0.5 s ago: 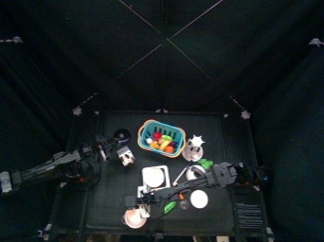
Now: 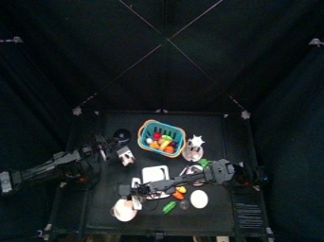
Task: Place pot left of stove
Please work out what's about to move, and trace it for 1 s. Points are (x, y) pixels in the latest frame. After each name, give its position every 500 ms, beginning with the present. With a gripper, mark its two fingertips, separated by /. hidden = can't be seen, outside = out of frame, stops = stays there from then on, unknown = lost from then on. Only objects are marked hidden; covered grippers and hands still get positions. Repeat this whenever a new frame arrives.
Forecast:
pink toy pot: (125, 210) (125, 187) (128, 188)
robot's right gripper: (124, 198)/(124, 194) (125, 181)/(125, 177) (126, 184)/(128, 175)

